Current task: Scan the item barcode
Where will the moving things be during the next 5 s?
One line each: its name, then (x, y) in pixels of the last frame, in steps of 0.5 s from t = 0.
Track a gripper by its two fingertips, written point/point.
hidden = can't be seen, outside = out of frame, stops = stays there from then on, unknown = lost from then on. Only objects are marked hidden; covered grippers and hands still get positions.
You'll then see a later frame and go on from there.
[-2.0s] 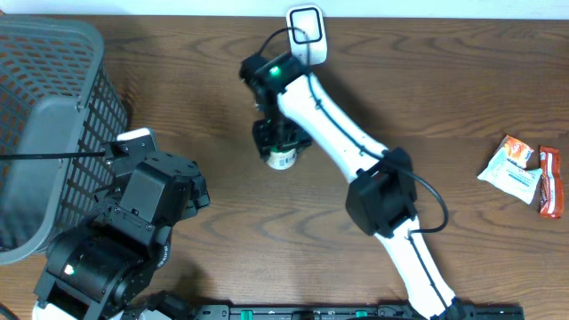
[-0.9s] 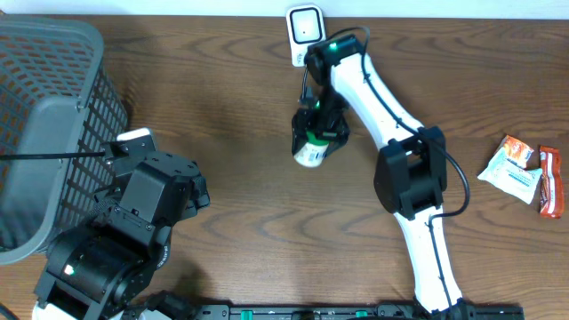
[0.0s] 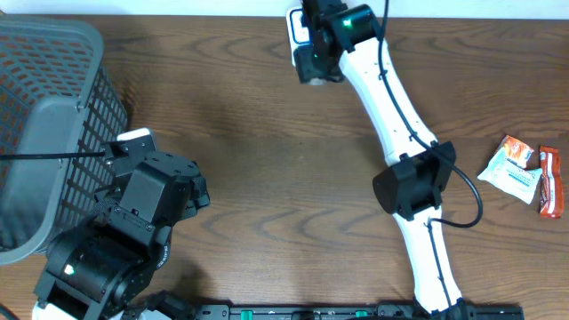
white jar with green lid: (317, 69) hidden hidden hidden hidden hidden (446, 78) (500, 94) (509, 111) stops
robot's right gripper: (304, 70)/(330, 65) (291, 40)/(316, 32) (291, 6)/outside (296, 5)/outside (300, 30)/(324, 21) (355, 53)/(383, 52) (439, 74)/(463, 85) (508, 88)/(529, 106) (495, 108)/(515, 125) (509, 81)/(542, 109) (537, 34)/outside

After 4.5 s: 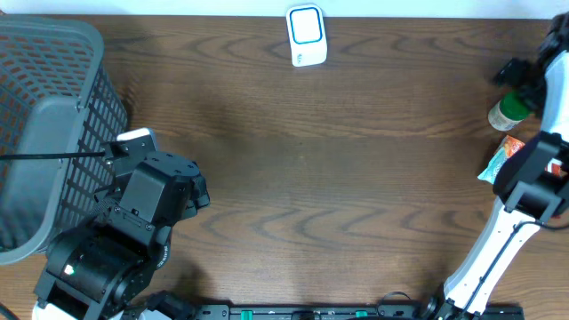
robot's right gripper: (509, 81)/(542, 109) (537, 34)/outside (546, 86)/outside (563, 90)/outside (560, 118)/outside (458, 166)/(539, 145) (429, 186)/(497, 171) (417, 177)/(476, 166) (411, 179)/(464, 172) (408, 184)/(458, 178) (408, 184)/(458, 178)

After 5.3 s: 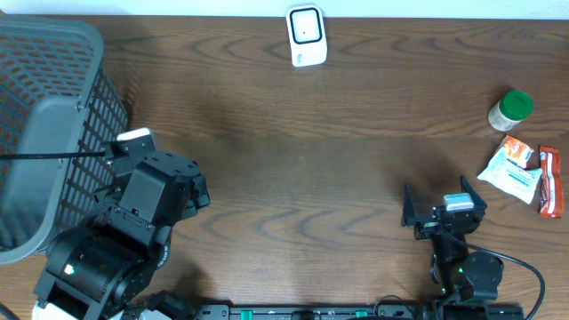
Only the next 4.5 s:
robot's left gripper: (131, 184)/(188, 168) (131, 184)/(188, 169) (126, 160)/(179, 139) (128, 172)/(171, 154) (133, 179)/(176, 167) (131, 191)/(173, 177) stops

